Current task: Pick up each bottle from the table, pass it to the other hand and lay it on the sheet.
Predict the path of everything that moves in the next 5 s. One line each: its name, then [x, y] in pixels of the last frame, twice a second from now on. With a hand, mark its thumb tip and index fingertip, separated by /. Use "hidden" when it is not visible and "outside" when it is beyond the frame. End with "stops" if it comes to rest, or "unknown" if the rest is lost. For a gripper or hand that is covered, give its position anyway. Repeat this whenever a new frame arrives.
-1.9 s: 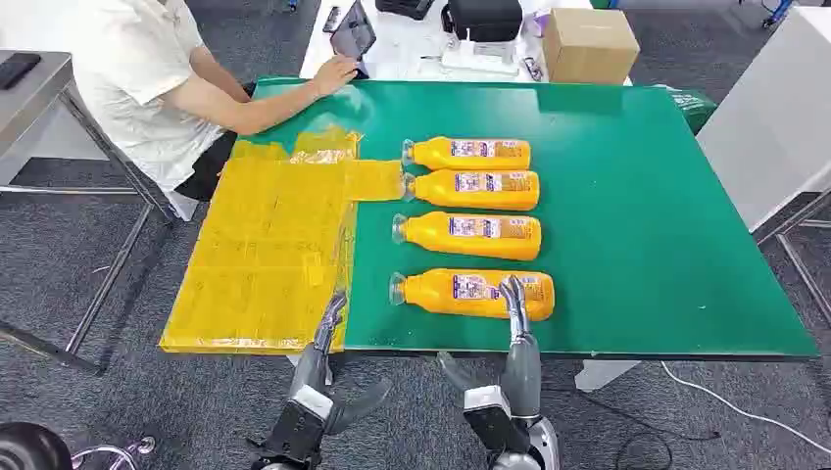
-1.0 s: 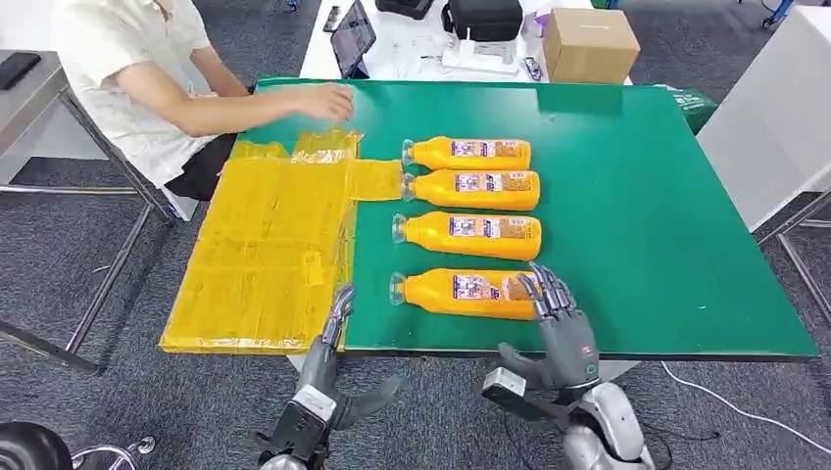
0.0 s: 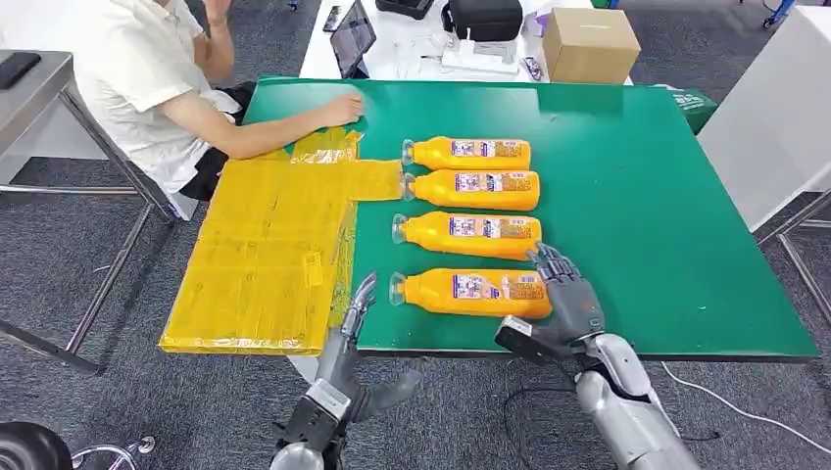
orange detergent bottle: [473, 293] [470, 289] [467, 281] [463, 274] [438, 275] [432, 269] [369, 300] [331, 311] [333, 303] [322, 286] [305, 266]
left robot hand: [417, 373]/[374, 274] [423, 377]/[386, 275] [426, 379]/[390, 275] [419, 371]/[384, 278] [386, 343]/[365, 298] [363, 334]/[349, 302] [365, 332]/[351, 273] [356, 328]/[349, 266] [348, 327]/[334, 277] [336, 313]/[310, 265] [323, 295]/[284, 247]
right robot hand: [519, 321]/[530, 252] [513, 313]/[522, 254] [508, 305]/[510, 259] [502, 302]/[506, 258] [478, 321]/[482, 267] [465, 327]/[475, 270] [412, 355]/[419, 288] [387, 361]/[387, 292] [386, 381]/[379, 296] [404, 381]/[400, 296] [424, 375]/[428, 295]

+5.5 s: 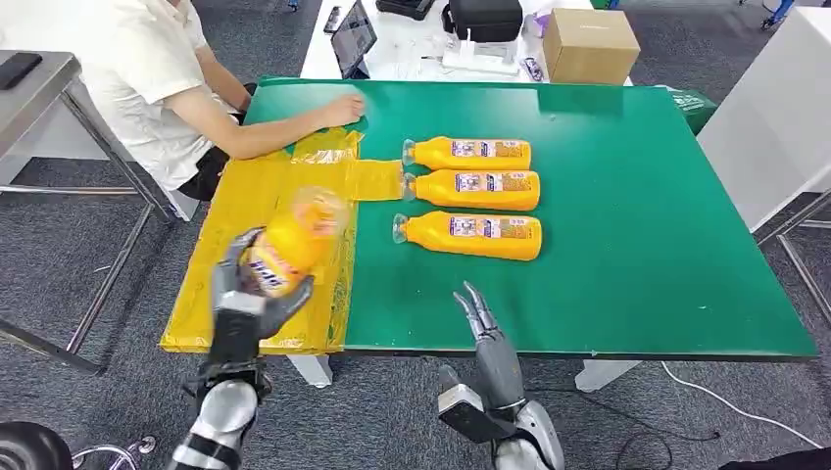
orange detergent bottle: [288, 247] [323, 255] [317, 254] [316, 260] [317, 264] [317, 265] [317, 266] [312, 216] [313, 158] [315, 141] [315, 138]
orange detergent bottle: [469, 234] [469, 234] [469, 234] [469, 234] [469, 234] [474, 260] [480, 277] [484, 276] [486, 267] [466, 272] [432, 287]
left robot hand: [310, 277]/[258, 230] [330, 288]/[311, 236] [323, 283]/[308, 229] [348, 286]/[332, 223] [358, 287]/[330, 218] [379, 308]/[329, 232] [404, 336]/[348, 249] [410, 344]/[356, 254] [413, 345]/[361, 256] [405, 342]/[364, 267] [387, 336]/[362, 282]
right robot hand: [445, 369]/[456, 293] [428, 360]/[437, 283] [422, 357]/[429, 279] [417, 368]/[424, 287] [426, 372]/[433, 288] [471, 339]/[490, 265] [509, 312]/[524, 245] [514, 307]/[529, 242] [514, 293]/[531, 244] [495, 299]/[509, 256] [462, 324]/[475, 274]
human hand on the right: [356, 97]/[365, 105] [356, 97]/[364, 105] [354, 98]/[362, 106] [355, 98]/[363, 106] [395, 157]/[395, 171] [428, 233]/[424, 257] [418, 240]/[420, 273] [377, 201]/[367, 226] [363, 157]/[349, 176] [363, 146]/[356, 164] [356, 156]/[353, 170]

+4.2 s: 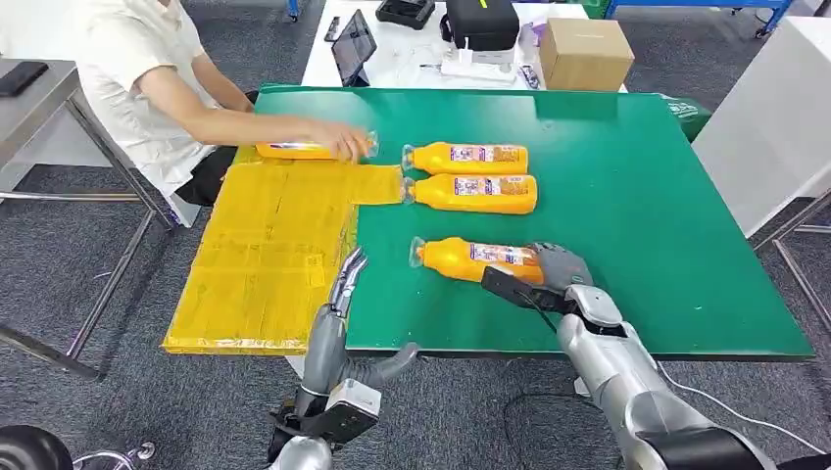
orange detergent bottle: [486, 262] [452, 278] [419, 294] [388, 307] [370, 312] [368, 312] [361, 308] [347, 299] [330, 288] [328, 286] [301, 273]
left robot hand: [415, 345]/[365, 257] [398, 339]/[363, 273] [380, 333]/[361, 289] [371, 329]/[359, 295] [395, 332]/[356, 265] [389, 327]/[354, 270] [380, 323]/[343, 276] [372, 317]/[327, 274] [361, 313]/[303, 269] [357, 310]/[318, 253] [328, 290]/[310, 243]
right robot hand: [515, 284]/[530, 245] [482, 309]/[495, 263] [449, 334]/[461, 282] [417, 357]/[429, 298] [393, 367]/[404, 306] [389, 365]/[399, 304] [381, 371]/[389, 301] [375, 383]/[379, 304] [382, 399]/[373, 317] [387, 403]/[377, 316] [380, 398]/[364, 314]
human hand on the right: [367, 140]/[357, 160] [361, 150]/[355, 166] [354, 160]/[352, 173] [348, 168]/[351, 178] stops

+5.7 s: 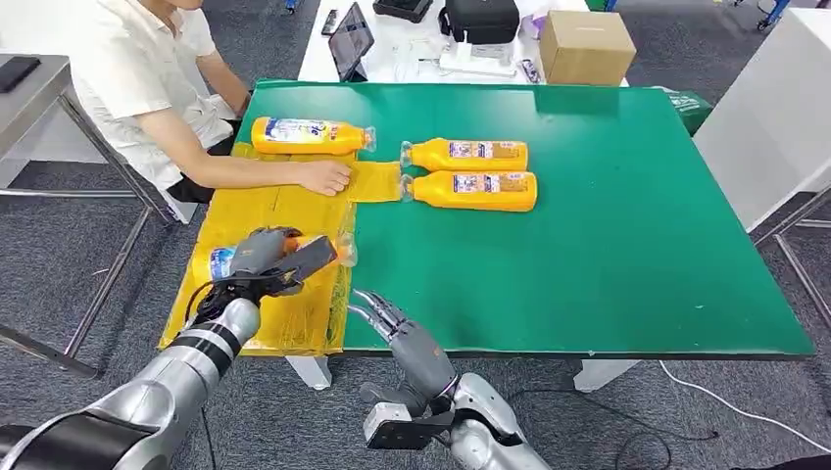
orange detergent bottle: [274, 261] [279, 268] [283, 266] [284, 265] [286, 253] [289, 219] [292, 188] [295, 173] [298, 165] stops
orange detergent bottle: [473, 190] [473, 190] [474, 190] [475, 228] [475, 283] [475, 283] [475, 283] [474, 282] [475, 283] [482, 280] [482, 278]
left robot hand: [305, 280]/[299, 231] [332, 280]/[313, 229] [333, 262]/[294, 220] [296, 249]/[233, 215] [276, 263]/[217, 231] [287, 277]/[230, 242] [300, 286]/[245, 248] [322, 276]/[269, 237] [341, 269]/[290, 229] [349, 270]/[304, 230] [349, 276]/[302, 236]
right robot hand: [362, 386]/[349, 306] [367, 392]/[352, 312] [374, 399]/[363, 316] [402, 384]/[412, 299] [449, 349]/[481, 269] [493, 327]/[517, 254] [520, 310]/[537, 241] [492, 311]/[500, 241] [483, 313]/[485, 245] [480, 300]/[490, 244] [480, 298]/[488, 250]
human hand on the right: [347, 169]/[349, 179] [347, 168]/[350, 178] [378, 174]/[377, 186] [422, 215]/[415, 234] [411, 247]/[400, 271] [390, 206]/[377, 231] [372, 170]/[357, 197] [372, 161]/[357, 190] [379, 143]/[366, 173] [388, 93]/[384, 108] [386, 98]/[385, 111]

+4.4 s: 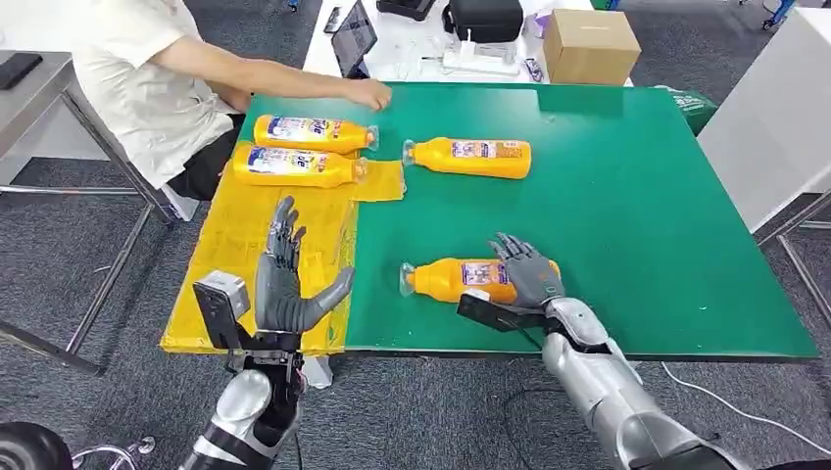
orange detergent bottle: [482, 280] [482, 279] [483, 277] [463, 273] [441, 261] [397, 271] [364, 284] [351, 288] [338, 293] [323, 293] [301, 282]
left robot hand: [349, 269]/[304, 229] [349, 275]/[303, 234] [349, 281]/[301, 240] [342, 282]/[301, 252] [338, 299]/[308, 278] [366, 319]/[329, 282] [383, 321]/[342, 274] [378, 314]/[346, 271] [374, 307]/[350, 267] [358, 294]/[335, 264] [340, 282]/[297, 254]
right robot hand: [480, 300]/[491, 243] [480, 299]/[488, 249] [480, 298]/[486, 255] [472, 296]/[472, 255] [452, 295]/[460, 247] [410, 313]/[419, 255] [383, 330]/[385, 266] [373, 336]/[370, 269] [364, 342]/[356, 272] [345, 355]/[347, 273] [341, 369]/[350, 282]

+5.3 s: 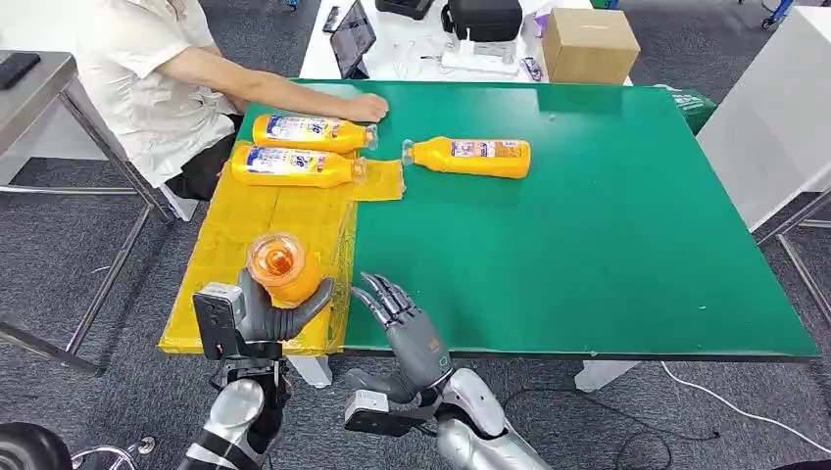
orange detergent bottle: [286, 273] [296, 270] [260, 269] [265, 268] [294, 276] [296, 278] [298, 278] [303, 277] [292, 236] [291, 195] [291, 195]
orange detergent bottle: [467, 156] [467, 156] [467, 156] [467, 156] [467, 156] [471, 168] [481, 226] [471, 280] stops
left robot hand: [328, 280]/[270, 247] [325, 293]/[295, 236] [293, 287]/[279, 239] [302, 284]/[291, 235] [333, 295]/[324, 231] [331, 287]/[304, 217] [316, 268]/[252, 209] [279, 266]/[225, 252] [297, 305]/[234, 271] [348, 331]/[283, 266] [361, 334]/[299, 257]
right robot hand: [349, 374]/[353, 288] [353, 375]/[357, 288] [338, 373]/[338, 286] [331, 378]/[331, 291] [337, 391]/[334, 298] [336, 421]/[326, 310] [363, 388]/[369, 298] [417, 349]/[452, 269] [535, 323]/[551, 257] [549, 322]/[562, 257] [544, 314]/[556, 251]
human hand on the right: [384, 103]/[386, 114] [384, 103]/[386, 114] [384, 103]/[386, 114] [384, 103]/[386, 114] [393, 105]/[393, 118] [428, 135]/[422, 152] [443, 215]/[429, 240] [418, 257]/[417, 284] [353, 232]/[348, 254] [349, 182]/[343, 212] [371, 93]/[369, 106]

